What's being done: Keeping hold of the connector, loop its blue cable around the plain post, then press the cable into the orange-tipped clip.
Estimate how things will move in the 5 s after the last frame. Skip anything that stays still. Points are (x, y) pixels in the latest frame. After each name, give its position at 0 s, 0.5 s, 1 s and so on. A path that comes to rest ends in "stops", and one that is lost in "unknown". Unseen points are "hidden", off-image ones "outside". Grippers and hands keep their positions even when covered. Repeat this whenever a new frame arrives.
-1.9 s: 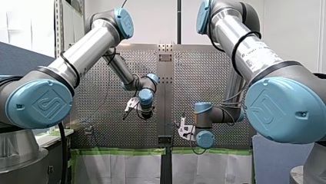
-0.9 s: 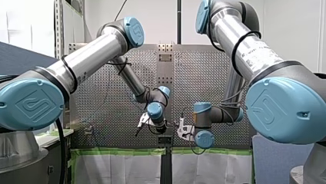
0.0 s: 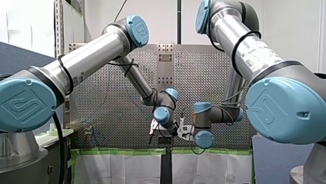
robot's left gripper: (177, 132) (177, 131) (176, 129) (172, 127) (170, 135) (167, 134) (165, 133) (166, 128) (168, 125) (168, 126) (164, 124)
robot's right gripper: (196, 129) (196, 129) (197, 129) (199, 129) (198, 132) (198, 137) (199, 133) (200, 131) (201, 129) (205, 125) (209, 122)

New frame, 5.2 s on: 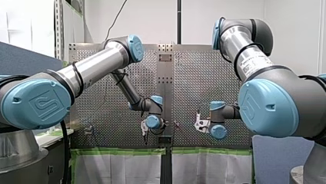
blue cable with connector: (183, 127) (184, 126) (185, 126) (186, 126) (188, 126) (189, 126) stops
robot's left gripper: (164, 124) (162, 125) (163, 125) (167, 127) (170, 123) (168, 133) (172, 131) (173, 127) stops
robot's right gripper: (211, 122) (212, 123) (215, 124) (215, 125) (215, 126) stops

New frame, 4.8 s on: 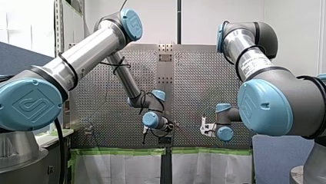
blue cable with connector: (192, 126) (191, 126) (189, 126) (185, 125) (182, 125) (180, 124) stops
robot's left gripper: (171, 127) (170, 126) (169, 119) (162, 114) (157, 110) (150, 106) (147, 107) stops

